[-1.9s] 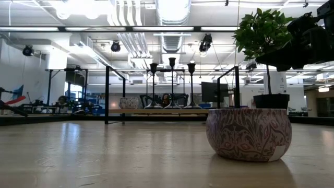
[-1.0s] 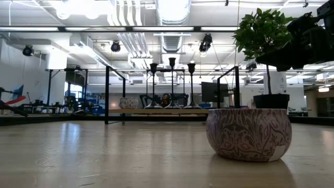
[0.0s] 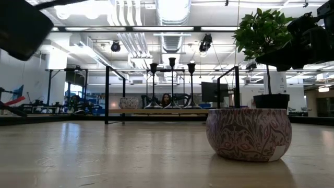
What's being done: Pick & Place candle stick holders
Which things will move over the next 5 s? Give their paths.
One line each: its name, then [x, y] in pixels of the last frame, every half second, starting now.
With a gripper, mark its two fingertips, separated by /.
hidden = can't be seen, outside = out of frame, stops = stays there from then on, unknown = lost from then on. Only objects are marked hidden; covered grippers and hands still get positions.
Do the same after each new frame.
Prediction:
blue patterned candle tin: hidden [3, 120] [72, 101] [121, 88] [139, 83] [151, 83] [159, 87] [167, 92] [170, 93] stops
robot's left gripper: outside outside [72, 110]/[103, 99] [114, 99]/[140, 92] [135, 89]/[156, 83] [148, 88]/[166, 82] [157, 92]/[173, 88] [162, 98]/[177, 96] [165, 98]/[176, 97] [170, 97]/[175, 96] [174, 96]/[175, 96]

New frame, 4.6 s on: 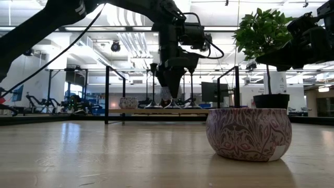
blue patterned candle tin: [170, 93] [170, 94] [170, 94] [170, 95] [170, 95] [171, 98] [171, 101] stops
robot's left gripper: [171, 97]/[175, 96] [174, 96]/[174, 97] [172, 97]/[172, 98] [173, 97]/[171, 98] [172, 97]/[171, 98] [173, 103]/[171, 105] [174, 104]/[172, 106] stops

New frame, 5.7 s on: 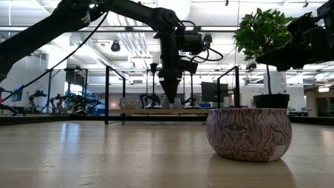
robot's left gripper: [176, 98]/[173, 102] [176, 92]/[173, 96] [178, 82]/[175, 87] [177, 74]/[176, 79] [177, 63]/[179, 66] [182, 42]/[185, 38] [183, 13]/outside [146, 21]/outside [121, 32]/[111, 14] [99, 30]/[87, 16] [87, 37]/[73, 24]

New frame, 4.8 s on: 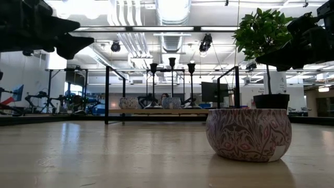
robot's left gripper: [91, 35]/[77, 21] [86, 44]/[71, 34] [88, 49]/[78, 43] stops
robot's right gripper: [256, 61]/[256, 61] [256, 61]/[256, 61] [256, 61]/[256, 61] [256, 61]/[256, 61] [256, 61]/[256, 61] [256, 51]/[256, 51] [245, 30]/[245, 30] [244, 36]/[244, 36] [259, 5]/[257, 9] outside/[232, 39] [238, 10]/[216, 53]

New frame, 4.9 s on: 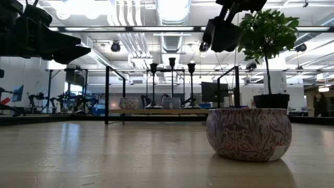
pink patterned candle tin: [249, 134] [249, 134] [249, 134] [248, 134] [246, 134] [245, 134] [239, 123] [233, 112] [226, 102] [217, 91] [211, 80]
robot's right gripper: [239, 3]/[218, 50] [243, 11]/[220, 50] [265, 42]/[228, 76] [247, 77]/[210, 104] [268, 100]/[224, 116] [274, 148]/[228, 146] [266, 146]/[223, 145] [250, 143]/[219, 142] [226, 103]/[212, 111] [226, 108]/[215, 113] [213, 85]/[208, 91]

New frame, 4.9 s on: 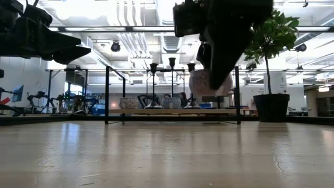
pink patterned candle tin: [211, 83] [214, 73] [222, 70] [220, 74] [219, 79] [217, 83] [216, 88] [215, 92] [214, 96] [214, 98] [216, 102]
robot's right gripper: [214, 89]/[208, 95] [217, 79]/[213, 83] [225, 73]/[223, 77] [219, 80]/[216, 83] [215, 84]/[213, 86] [218, 90]/[214, 91] [218, 90]/[214, 92] [212, 95]/[208, 96] [217, 99]/[212, 100] [217, 103]/[212, 103] [219, 105]/[215, 105]

